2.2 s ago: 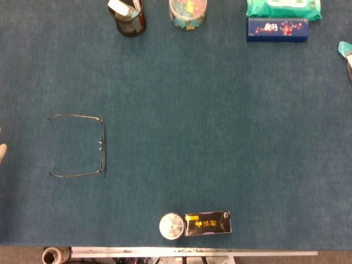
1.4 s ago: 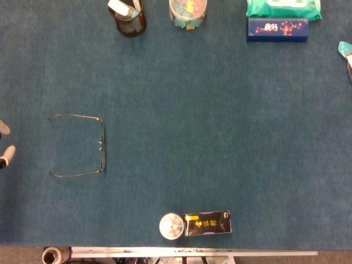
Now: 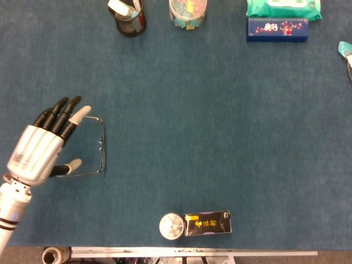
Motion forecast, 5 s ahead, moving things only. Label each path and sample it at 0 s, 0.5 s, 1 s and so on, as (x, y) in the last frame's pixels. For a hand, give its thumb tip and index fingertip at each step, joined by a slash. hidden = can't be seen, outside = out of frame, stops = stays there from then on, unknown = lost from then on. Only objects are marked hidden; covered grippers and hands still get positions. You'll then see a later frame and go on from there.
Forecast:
thin metal-framed eyeglasses: (81, 146) (81, 146) (81, 146) (81, 146) (81, 146) (81, 146) (81, 146) (81, 146) (82, 146) (91, 149) (102, 152)
five-fingered robot hand: (80, 161)/(90, 108) (91, 160)/(108, 110) (93, 156)/(115, 109) (95, 157)/(116, 110) (101, 163)/(124, 118) (108, 164)/(134, 120) (115, 164)/(143, 122) (105, 159)/(133, 116) (99, 158)/(125, 115) (115, 163)/(146, 122) (128, 166)/(163, 128)

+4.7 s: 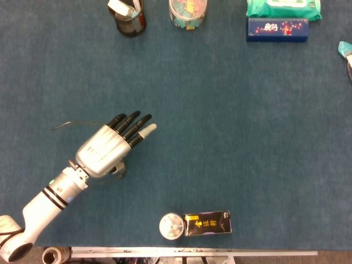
thin metal-framed eyeglasses: (96, 152) (106, 152) (119, 148) (128, 144) (127, 144) (127, 144) (127, 144) (127, 144) (127, 144) (128, 145) (130, 148)
five-fingered robot hand: (123, 164)/(156, 126) (132, 167)/(168, 130) (116, 160)/(151, 120) (96, 153)/(128, 110) (81, 148)/(106, 100) (72, 127)/(88, 74) (76, 111)/(87, 57) (86, 108)/(96, 53) (97, 105)/(101, 50) (104, 111)/(108, 55) (113, 126)/(121, 72)

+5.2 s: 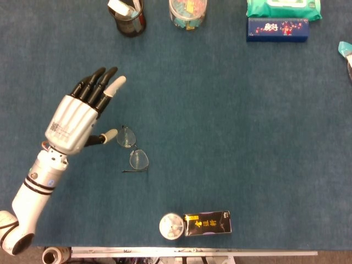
five-fingered robot hand: (117, 131)/(125, 78) (129, 144)/(141, 94) (138, 153)/(152, 103) (136, 152)/(150, 101) (125, 141)/(136, 89) (132, 140)/(145, 89) (134, 144)/(148, 93) (138, 149)/(152, 98) (142, 154)/(157, 104) (141, 151)/(155, 100) (131, 139)/(142, 86)

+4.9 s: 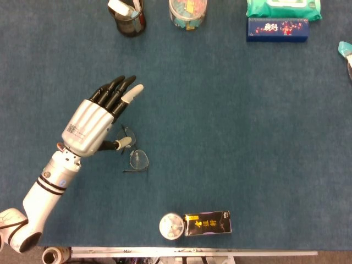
five-fingered robot hand: (131, 139)/(142, 86) (131, 140)/(142, 87) (131, 142)/(141, 91) (134, 148)/(145, 97) (136, 154)/(148, 103) (137, 158)/(151, 109) (114, 147)/(125, 97) (93, 157)/(94, 101) (102, 175)/(104, 120) (121, 187)/(129, 136) (132, 183)/(144, 132)

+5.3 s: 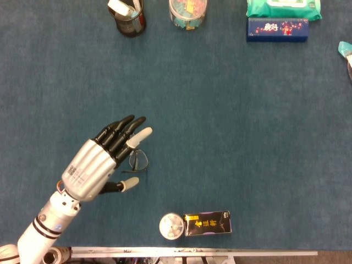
five-fingered robot hand: (138, 179)/(151, 129) (138, 172)/(151, 121) (139, 166)/(150, 116) (139, 162)/(151, 111) (141, 160)/(153, 110) (140, 158)/(152, 107) (138, 155)/(150, 105) (137, 149)/(149, 105) (134, 143)/(147, 105) (132, 142)/(147, 106) (134, 143)/(149, 107)

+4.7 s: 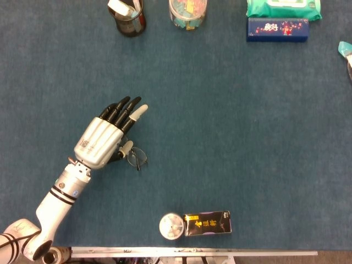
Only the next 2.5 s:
five-fingered robot hand: (132, 142)/(147, 106) (135, 144)/(151, 108) (138, 146)/(155, 111) (139, 147)/(156, 113) (137, 147)/(154, 112) (97, 139)/(112, 99)

